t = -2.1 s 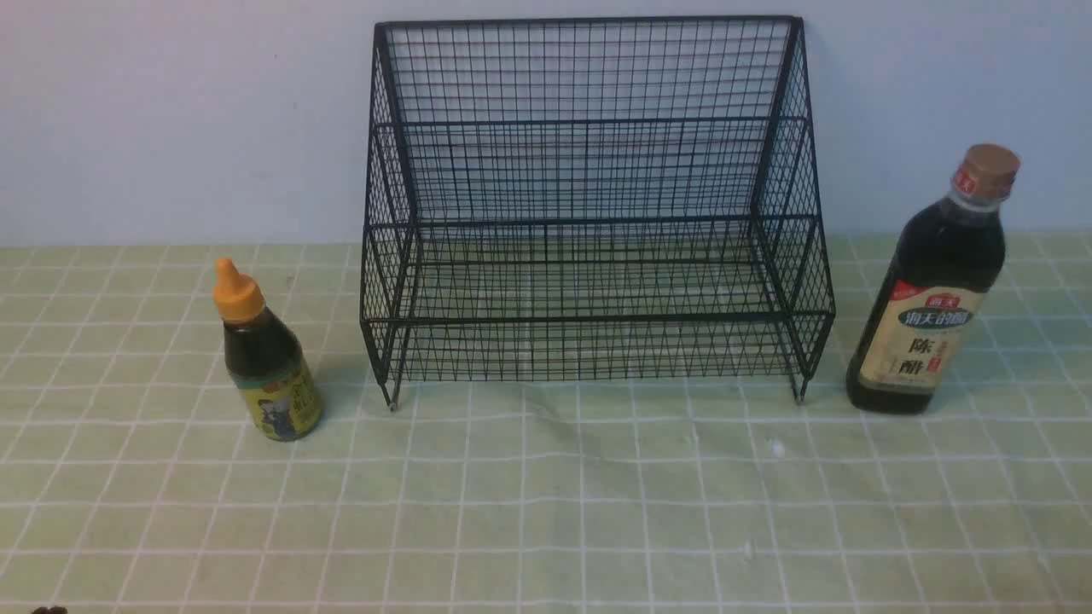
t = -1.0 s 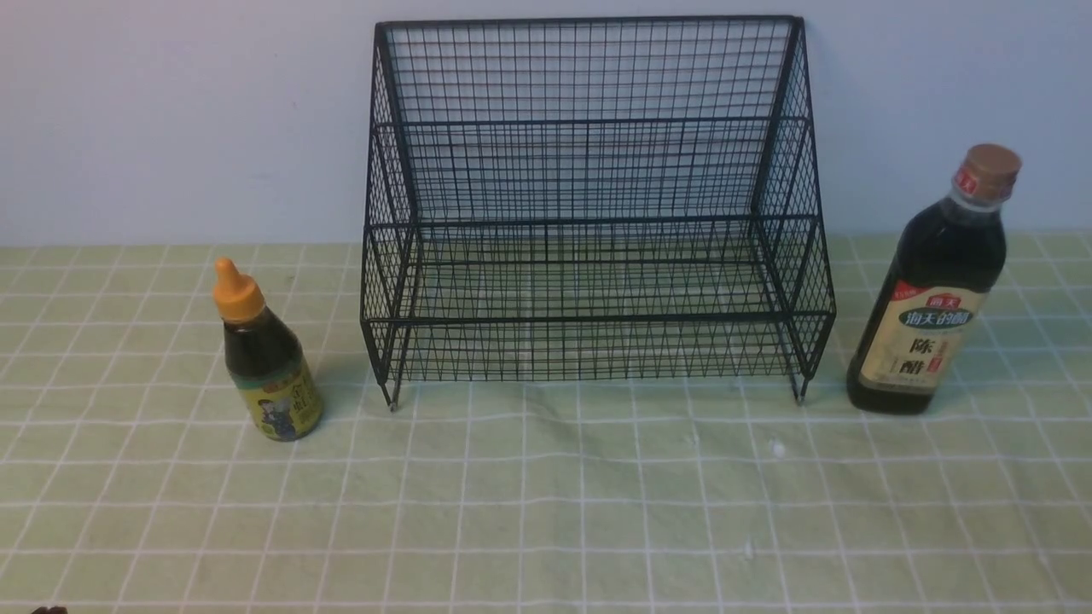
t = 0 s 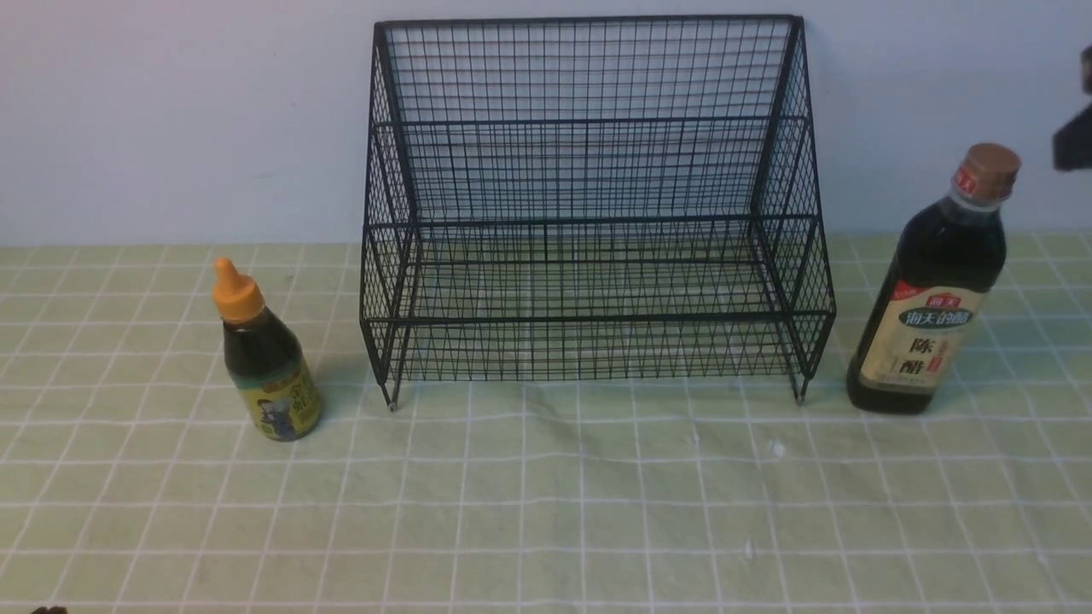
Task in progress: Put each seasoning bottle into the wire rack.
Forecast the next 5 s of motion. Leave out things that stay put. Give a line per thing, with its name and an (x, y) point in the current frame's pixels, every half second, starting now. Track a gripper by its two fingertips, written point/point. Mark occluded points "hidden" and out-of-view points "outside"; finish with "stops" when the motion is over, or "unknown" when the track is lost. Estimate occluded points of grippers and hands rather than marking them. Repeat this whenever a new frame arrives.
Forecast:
tall dark vinegar bottle with brown cap: (933, 288) (933, 288) (933, 288) (977, 205) (947, 151) (841, 132) (768, 205) (752, 235) stops
robot's right gripper: (1059, 150)/(1090, 155) (943, 168)/(1020, 175) (937, 204)/(989, 200) (1014, 117)/(1074, 111) outside outside (765, 80)/(807, 73) (741, 128)/(786, 118) outside outside outside

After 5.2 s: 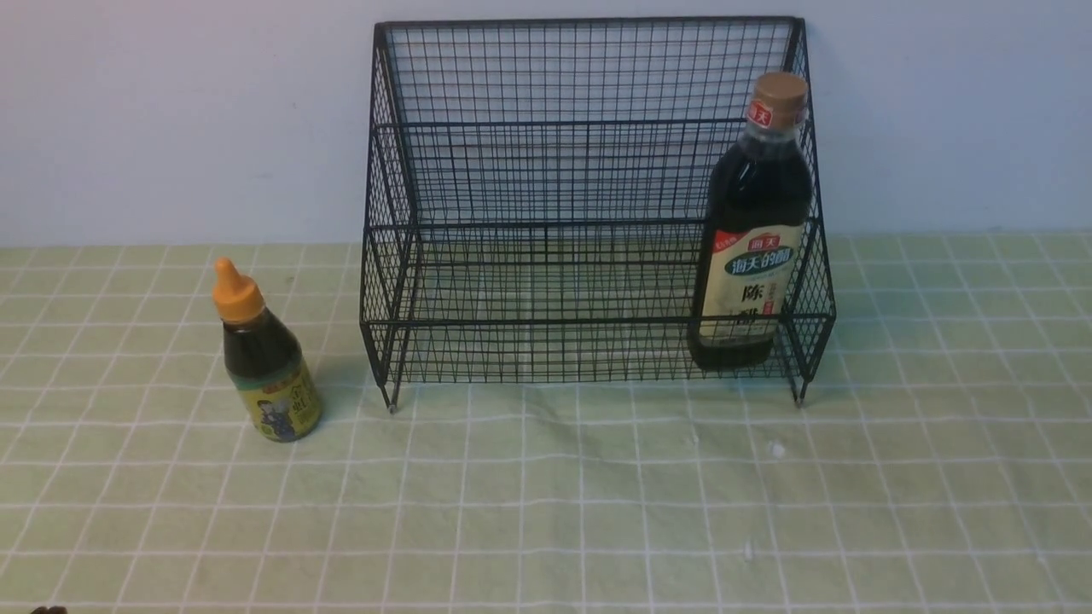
small sauce bottle with orange cap: (268, 360) (268, 360) (268, 360) (268, 360) (268, 360) (268, 360) (268, 360) (268, 360) (264, 361) (311, 321) (394, 254)
robot's left gripper: outside outside outside outside outside (46, 332)/(46, 332) (194, 300)/(198, 300) (186, 274)/(255, 287) (220, 298)/(271, 307) (189, 220)/(231, 226) (351, 69)/(395, 79)

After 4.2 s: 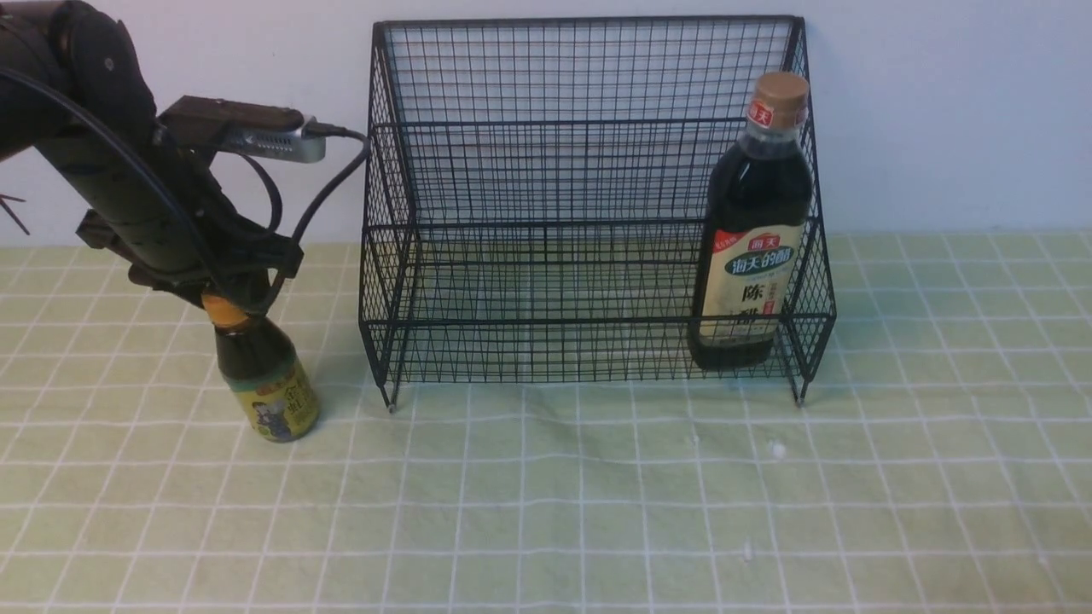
small sauce bottle with orange cap: (261, 362) (344, 294) (427, 227) (448, 262) (450, 287) stops
robot's left gripper: (226, 303)/(263, 310) (212, 115)/(257, 123) (404, 98)/(445, 107) (433, 204)/(468, 214) (403, 189)/(463, 205) outside (62, 273)/(62, 273) (44, 421)/(44, 421) (41, 588)/(41, 588) outside outside

